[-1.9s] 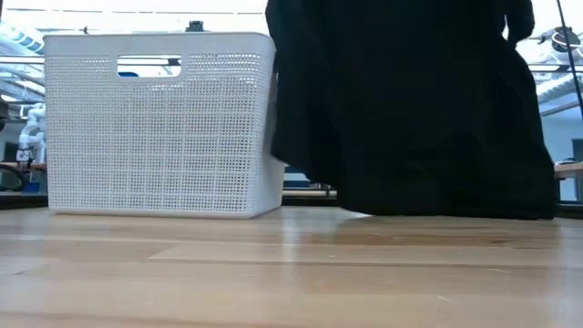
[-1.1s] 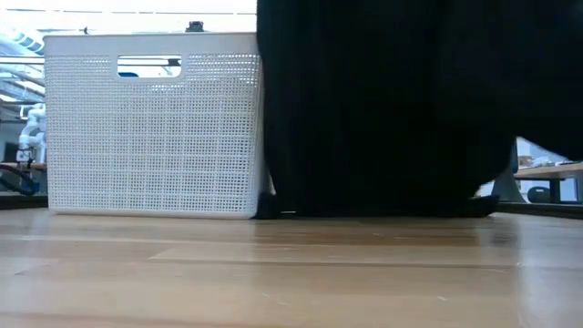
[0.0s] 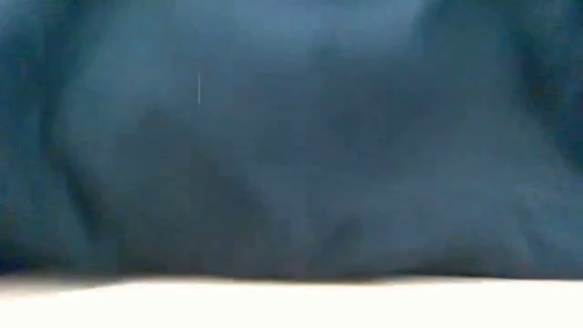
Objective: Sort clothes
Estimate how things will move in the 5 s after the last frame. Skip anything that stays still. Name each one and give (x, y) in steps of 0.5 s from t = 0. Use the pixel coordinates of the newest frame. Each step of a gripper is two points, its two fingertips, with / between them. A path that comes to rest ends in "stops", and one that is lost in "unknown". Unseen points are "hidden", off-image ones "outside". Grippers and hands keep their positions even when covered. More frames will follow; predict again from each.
black garment: (291, 138) (298, 172) (291, 205) (291, 203) (291, 201) (291, 200) (291, 200) (291, 200) (295, 202) (347, 191) (410, 178)
right gripper: outside outside (572, 91)/(580, 86) (552, 101)/(563, 84) (532, 112)/(546, 82) (544, 123)/(561, 106) (537, 145)/(562, 139) (547, 172)/(571, 168) (564, 185)/(577, 182) (525, 138)/(536, 137) (474, 77)/(485, 77)

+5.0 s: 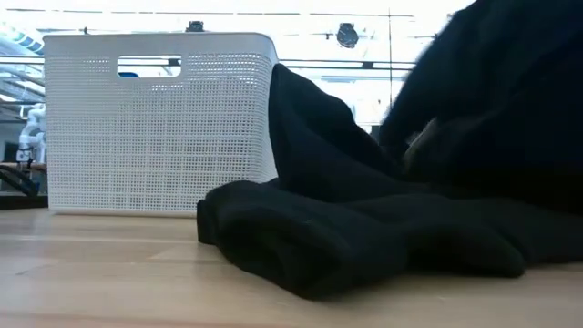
black garment: (410, 178) (369, 187) (353, 185) (335, 178) (334, 177) (326, 173) (318, 170) stops
left gripper: outside outside outside outside (167, 32)/(165, 5) (175, 53)/(187, 28) (183, 74)/(210, 50) (197, 75)/(227, 51) (215, 62)/(241, 37) (232, 50)/(255, 23) (219, 70)/(255, 46)
right gripper: (474, 77)/(485, 77) (351, 114)/(364, 114) (318, 101)/(338, 104) (281, 30)/(314, 46) outside outside outside outside outside outside outside

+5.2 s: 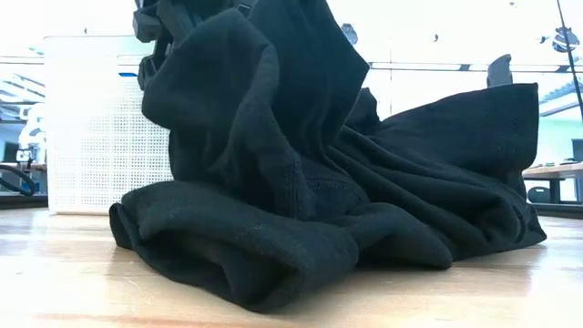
black garment: (314, 169) (314, 169) (314, 170) (314, 176) (322, 178) (331, 178) (310, 163) (261, 152) (258, 169) (269, 172) (269, 173)
left gripper: (214, 77)/(255, 55) (210, 79)/(250, 57) (208, 78)/(239, 57) (175, 127)/(207, 112) (172, 149)/(197, 138) (175, 164)/(194, 157) (178, 173)/(191, 169) outside (152, 136)/(164, 130) (155, 181)/(168, 174) (158, 187)/(172, 180)

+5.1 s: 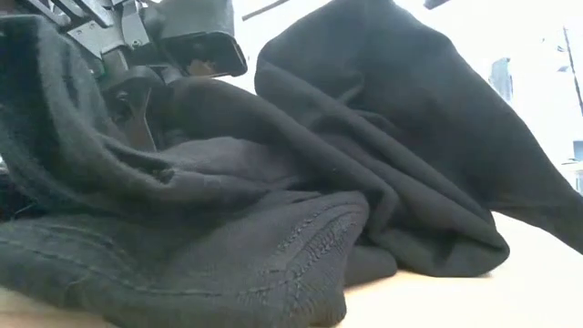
black garment: (269, 173) (223, 159) (234, 99) (225, 78) (225, 11) (201, 22) (219, 41) (213, 59) (208, 76) (206, 82) (207, 74)
left gripper: (159, 187)/(173, 180) (77, 141)/(91, 137) outside outside outside outside outside outside outside (181, 62)/(191, 58) (210, 7)/(220, 0)

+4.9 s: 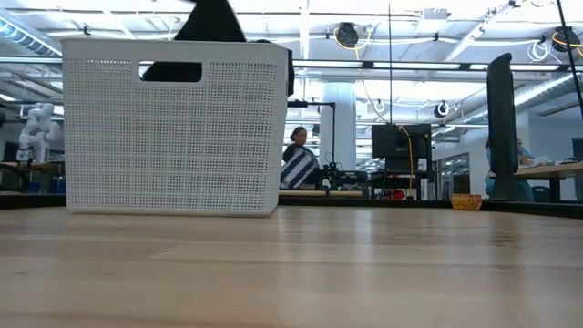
black garment: (208, 73) (205, 77) (198, 85) (189, 94) (187, 98) (182, 105) (182, 105) (182, 105) (182, 105) (190, 104) (229, 101)
white mesh laundry basket: (175, 128) (175, 128) (175, 128) (173, 128) (173, 128) (173, 128) (173, 128) (173, 128) (173, 128) (181, 127) (221, 125)
left gripper: (206, 4)/(215, 0) (229, 18)/(241, 1) (207, 55)/(240, 44) (179, 86)/(215, 77) (173, 87)/(208, 77) (210, 42)/(232, 35) outside (135, 43)/(166, 43) (119, 62)/(137, 61) (115, 71)/(126, 70) (136, 64)/(148, 61)

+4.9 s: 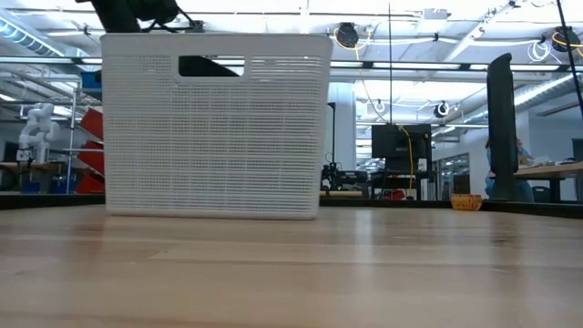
black garment: (223, 101) (251, 99) (278, 97) (301, 95) stops
white mesh laundry basket: (215, 126) (244, 124) (272, 122) (295, 121) stops
left gripper: (133, 66)/(144, 64) (149, 60)/(163, 50) (166, 54)/(183, 36) (177, 48)/(195, 23) (171, 40)/(176, 12) (164, 33)/(157, 1) (154, 48)/(146, 15) (157, 71)/(148, 38) (155, 84)/(136, 51) (156, 91)/(135, 63) (157, 95)/(136, 70)
right gripper: outside outside outside outside outside (447, 16)/(455, 0) (450, 60)/(455, 42) (449, 90)/(452, 73) (455, 104)/(462, 89) (456, 114)/(462, 106) (456, 120)/(461, 117)

